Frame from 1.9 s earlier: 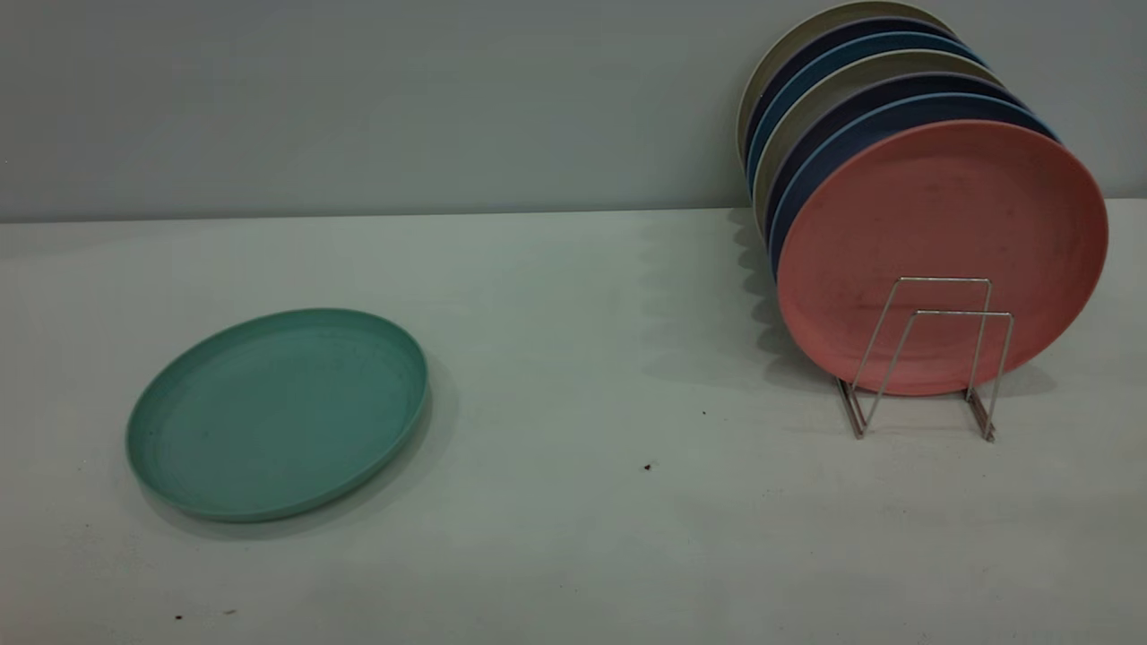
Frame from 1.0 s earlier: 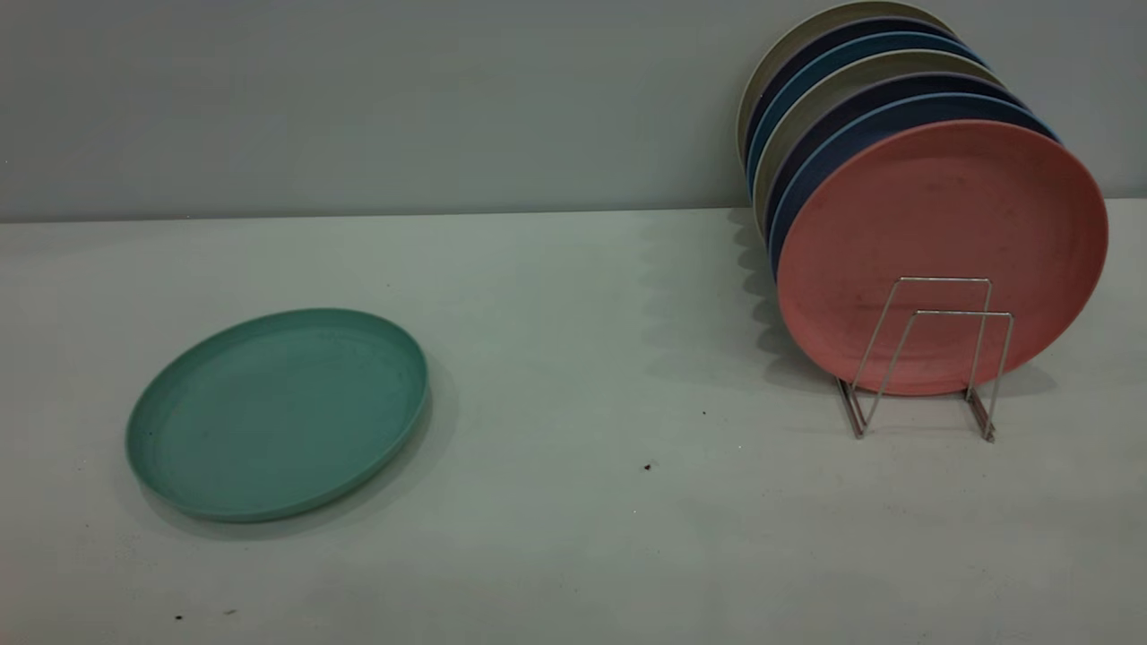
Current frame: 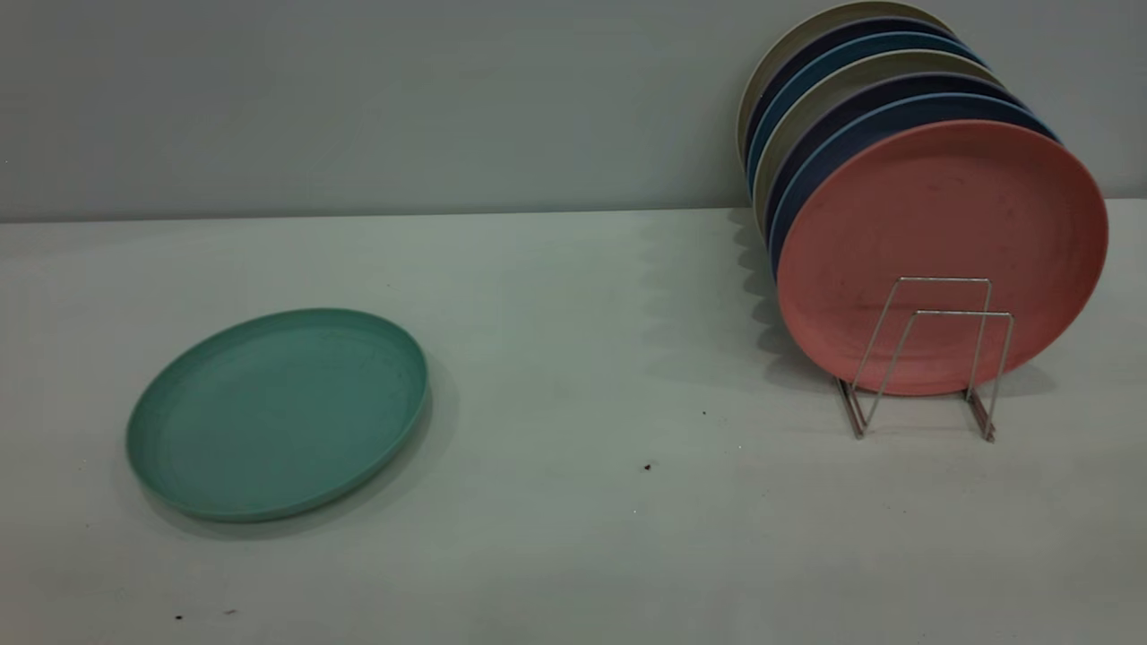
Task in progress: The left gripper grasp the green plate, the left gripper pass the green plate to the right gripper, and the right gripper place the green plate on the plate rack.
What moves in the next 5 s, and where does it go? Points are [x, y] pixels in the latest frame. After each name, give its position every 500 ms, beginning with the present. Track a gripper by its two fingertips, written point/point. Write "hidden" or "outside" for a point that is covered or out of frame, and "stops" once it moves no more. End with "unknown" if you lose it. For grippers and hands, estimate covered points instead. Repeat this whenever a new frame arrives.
green plate: [278, 414] [278, 414] [278, 414] [278, 414] [278, 414] [278, 414] [286, 411] [293, 402] [299, 351] [351, 340] [414, 322]
robot's left gripper: outside outside [83, 329]/[148, 309] [51, 402]/[105, 365] [94, 483]/[143, 444] [126, 491]/[168, 451] [162, 492]/[185, 468] [166, 468]/[168, 467] [147, 386]/[148, 385] [217, 356]/[219, 355] [271, 341]/[272, 340]
robot's right gripper: outside outside outside outside outside outside outside outside outside [919, 251]/[948, 270] [813, 264]/[834, 286]

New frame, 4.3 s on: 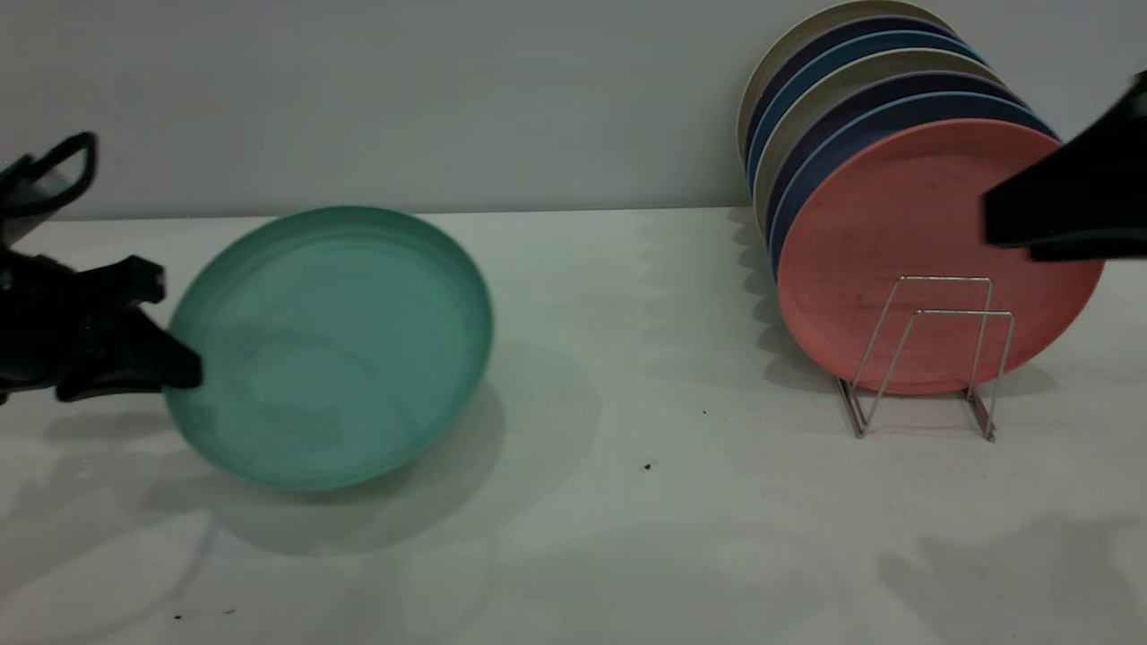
green plate: [330, 348] [388, 327] [474, 319] [555, 316] [586, 318] [617, 320] [642, 320] [664, 319] [686, 317] [819, 299] [936, 245]
robot's left gripper: [188, 370]/[189, 369] [245, 339]/[246, 338] [339, 314]/[340, 313] [405, 318]/[406, 317] [410, 309]/[411, 308] [451, 325]/[453, 324] [504, 319]/[505, 318] [516, 313]/[525, 307] [454, 409]/[500, 374] [176, 394]/[235, 374] [83, 377]/[153, 369]
robot's right gripper: [993, 220]/[1029, 235] [848, 270]/[870, 293] [781, 258]/[804, 276] [781, 258]/[805, 277] [781, 263]/[805, 283] [781, 263]/[805, 283] [782, 265]/[806, 285] [808, 298]/[814, 302] [804, 295]/[810, 298] [862, 259]/[866, 259] [1000, 96]/[1000, 89]

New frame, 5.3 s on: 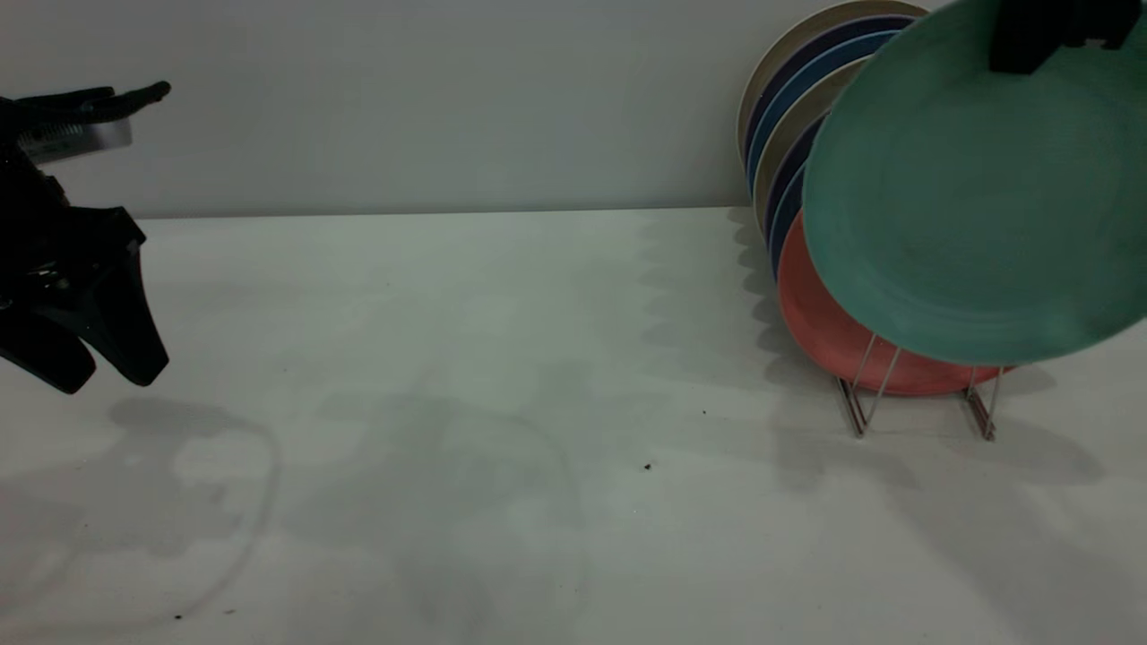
green plate: [998, 176] [986, 163] [973, 133] [974, 99] [977, 116] [975, 148] [970, 165] [971, 177] [953, 249] [945, 295] [946, 297]
robot's left gripper: [84, 373]/[154, 365] [85, 369]/[155, 362] [85, 368]/[155, 361] [85, 368]/[155, 361] [85, 368]/[155, 361] [85, 368]/[155, 361] [85, 368]/[155, 361] [85, 368]/[156, 360] [85, 368]/[156, 360] [85, 368]/[156, 360] outside/[55, 370]
robot's right gripper: [1015, 52]/[1014, 43] [998, 27]/[995, 18] outside outside outside [976, 28]/[974, 20] [973, 53]/[971, 45] [986, 70]/[983, 59] [982, 97]/[977, 78] [980, 101]/[977, 77] [1073, 121]/[1113, 107]

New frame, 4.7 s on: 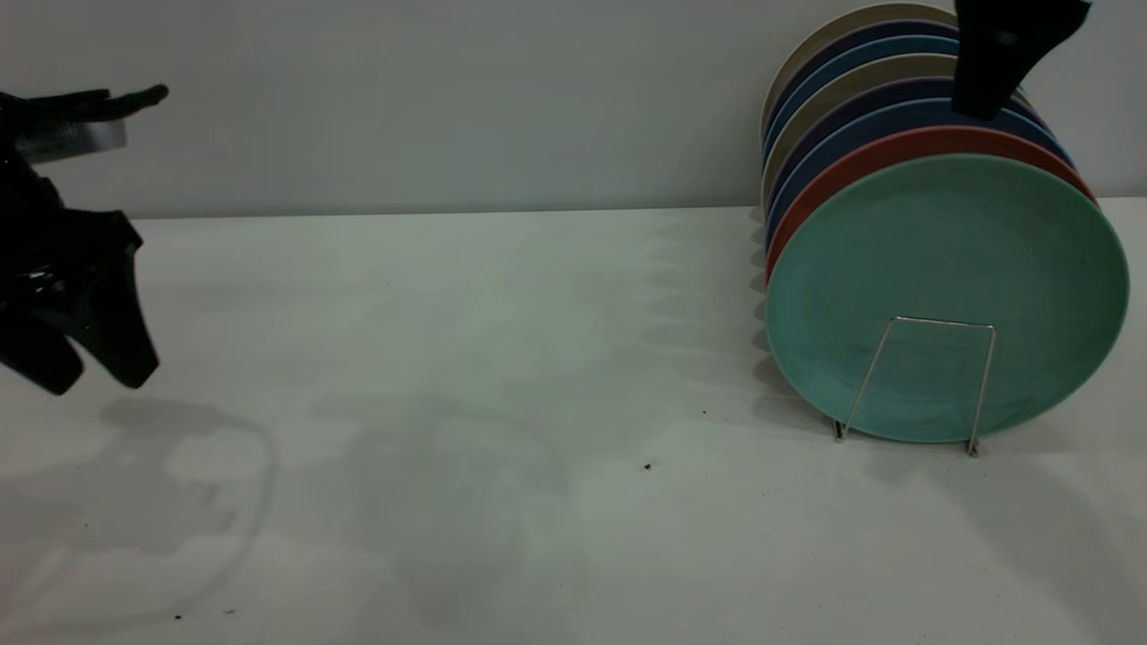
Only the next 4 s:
robot's left gripper: [70, 373]/[143, 366] outside/[13, 298] outside outside outside outside outside stops
robot's right gripper: [977, 102]/[988, 81] [1112, 93]/outside outside outside outside outside outside outside outside

